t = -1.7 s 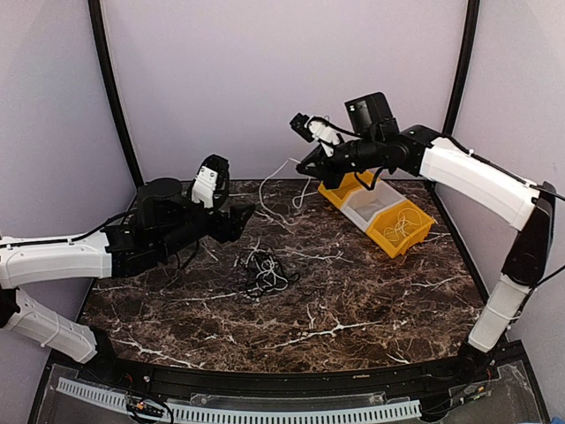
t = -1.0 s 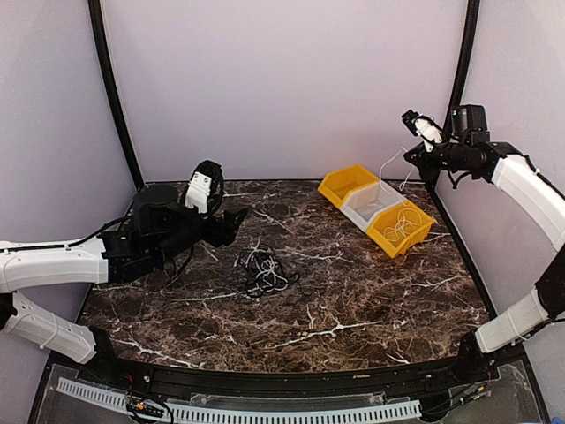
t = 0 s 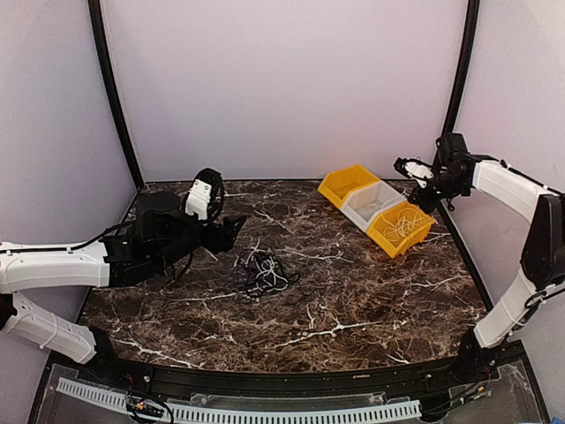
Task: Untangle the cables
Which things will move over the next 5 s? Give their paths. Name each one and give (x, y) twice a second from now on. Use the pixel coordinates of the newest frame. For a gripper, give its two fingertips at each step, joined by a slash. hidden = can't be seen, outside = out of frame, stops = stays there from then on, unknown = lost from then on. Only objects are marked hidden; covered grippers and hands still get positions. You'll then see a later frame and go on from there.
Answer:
white cable: (402, 218) (399, 220) (398, 221) (402, 220) (403, 220) (399, 227) (396, 230) (396, 230) (400, 227) stops
robot's left gripper: (218, 205)/(245, 217) (219, 205)/(245, 217) (220, 208)/(246, 220) (219, 213)/(245, 225) (220, 214)/(245, 225) (220, 214)/(245, 226) (222, 217)/(247, 228) (222, 218)/(247, 229) (222, 218)/(247, 229) (216, 210)/(252, 214) (206, 214)/(242, 212)
robot's right gripper: (410, 200)/(410, 200) (400, 218)/(401, 218) (408, 211)/(408, 211) (409, 206)/(409, 205) (426, 209)/(426, 209) (402, 218)/(402, 218) (401, 225)/(401, 224) (404, 227)/(405, 226) (412, 198)/(421, 191) (382, 195)/(391, 184) (344, 216)/(350, 204)

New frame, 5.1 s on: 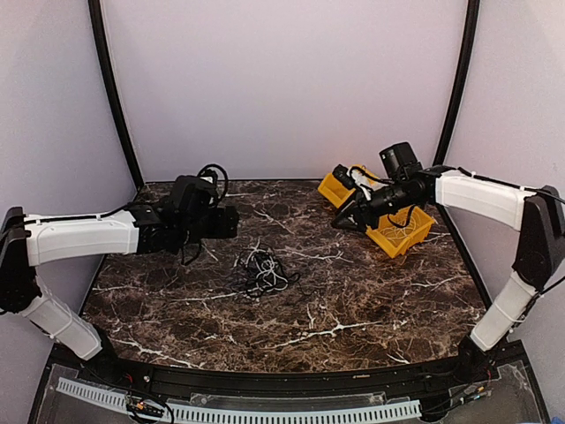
white cable: (267, 272) (267, 272) (267, 272) (265, 267) (261, 262) (258, 265) (253, 262) (241, 240) (225, 208) (207, 179) (183, 153)
thin dark blue cable: (257, 274) (257, 274) (257, 274) (256, 273) (253, 274) (252, 275) (250, 275) (245, 275) (242, 276) (244, 276) (248, 276)
robot's left gripper: (209, 217)/(238, 217) (251, 242)/(263, 245) (254, 254)/(260, 256) (255, 245)/(255, 246) (244, 240)/(244, 240) (240, 238)/(241, 238) (236, 229)/(236, 230) (213, 194)/(214, 194) (157, 92)/(158, 92) (123, 48)/(124, 48) outside
robot's right gripper: (332, 225)/(336, 215) (314, 258)/(316, 248) (318, 261)/(320, 249) (315, 268)/(316, 258) (278, 238)/(281, 225) (257, 271)/(258, 255) (265, 278)/(266, 267) (269, 284)/(269, 284) (262, 280)/(262, 280) (271, 287)/(272, 277) (271, 290)/(272, 276)

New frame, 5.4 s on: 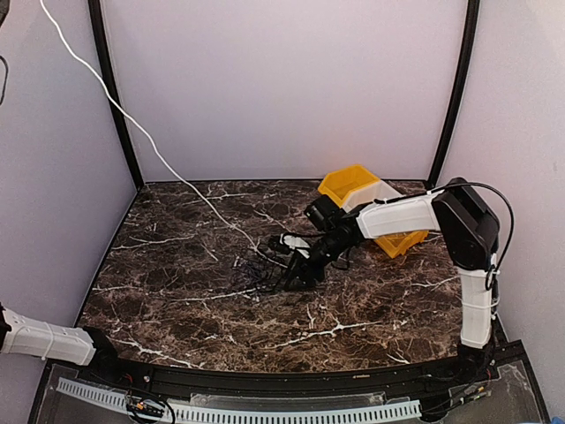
white cable: (151, 145) (172, 154) (177, 174) (177, 170) (184, 172) (200, 186) (237, 201) (231, 200) (249, 186) (298, 153) (377, 134)
robot's left gripper: outside outside (119, 32)/(120, 32) (105, 30)/(106, 29) (104, 29)/(104, 29) (116, 113)/(130, 109) (137, 167)/(156, 165) (185, 210)/(203, 221) (231, 239)/(249, 253) (236, 237)/(255, 253) (228, 234)/(248, 250)
robot's right gripper: (285, 289)/(287, 276) (290, 280)/(291, 265) (250, 237)/(251, 215) (221, 259)/(221, 241) (214, 246)/(215, 240) (196, 175)/(196, 175) (208, 132)/(208, 132) (223, 124)/(223, 123) (226, 128)/(226, 127) (309, 65)/(309, 65) (379, 68)/(379, 67)

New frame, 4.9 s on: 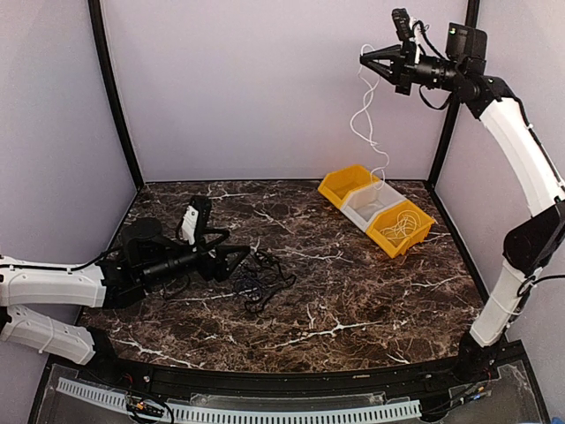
white cable: (371, 121) (396, 170) (405, 204) (403, 217) (401, 223) stops
robot's left gripper: (229, 233)/(249, 249) (230, 233)/(251, 248) (229, 235)/(250, 249) (230, 239)/(252, 252) (230, 238)/(252, 251) (231, 239)/(253, 252) (230, 244)/(251, 257) (231, 245)/(252, 258) (228, 242)/(252, 255) (207, 237)/(239, 245) (227, 246)/(256, 254)
robot's right gripper: (362, 60)/(362, 59) (406, 107)/(406, 107) (411, 149)/(411, 149) (404, 180)/(404, 180) (403, 203)/(404, 203) (399, 221)/(399, 220) (392, 231)/(392, 231) (395, 230)/(400, 228) (398, 221)/(404, 217) (372, 199)/(379, 191) (322, 244)/(323, 230)

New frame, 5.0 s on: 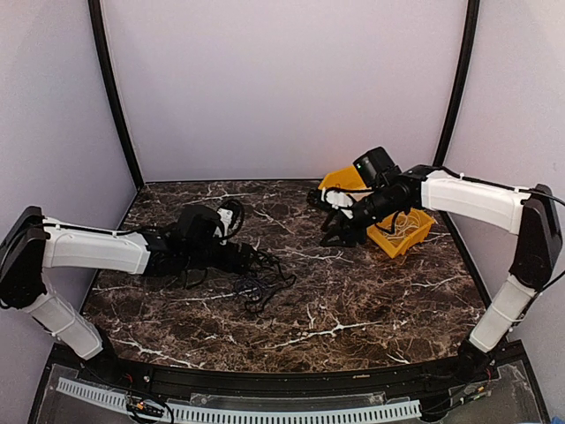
thick black cable: (267, 282) (267, 282) (264, 281) (262, 274) (261, 259) (259, 244) (256, 237) (257, 219) (264, 219) (272, 209) (268, 216)
robot's left gripper: (227, 246)/(256, 254) (228, 252)/(256, 258) (224, 255)/(251, 260) (222, 254)/(249, 259) (219, 237)/(239, 246) (221, 224)/(236, 241) (243, 227)/(260, 243) (260, 213)/(272, 224) (260, 210)/(260, 210) (232, 218)/(233, 220) (199, 232)/(201, 233)
robot's right gripper: (322, 244)/(323, 230) (298, 283)/(296, 267) (294, 293)/(290, 278) (288, 284)/(288, 283) (266, 258)/(266, 258) (258, 216)/(258, 215) (254, 211)/(254, 211) (258, 190)/(258, 189) (265, 189)/(265, 188) (287, 171)/(287, 171) (288, 189)/(288, 189)

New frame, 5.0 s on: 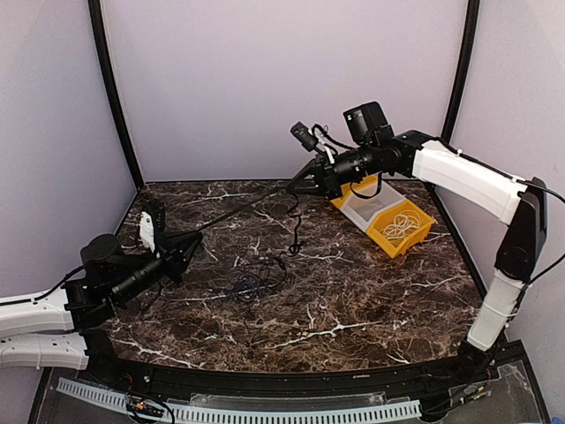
thick black cable: (267, 216) (279, 209) (280, 205) (280, 207) (279, 212) (271, 206) (259, 192) (249, 183) (246, 183) (244, 183) (241, 181)
robot's left gripper: (197, 232)/(200, 234) (199, 228)/(213, 235) (257, 201)/(269, 210) (281, 189)/(295, 197) (291, 197)/(292, 198) (270, 167)/(272, 167) (262, 158)/(263, 158) (249, 148)/(250, 148) stops
robot's right gripper: (289, 187)/(289, 187) (294, 170)/(294, 170) (284, 166)/(285, 166) (279, 172)/(279, 172) (278, 172)/(279, 172) (300, 211)/(307, 196) (278, 228)/(283, 211) (265, 237)/(266, 235) (269, 218)/(272, 203) (251, 224)/(251, 223) (241, 233)/(241, 233)

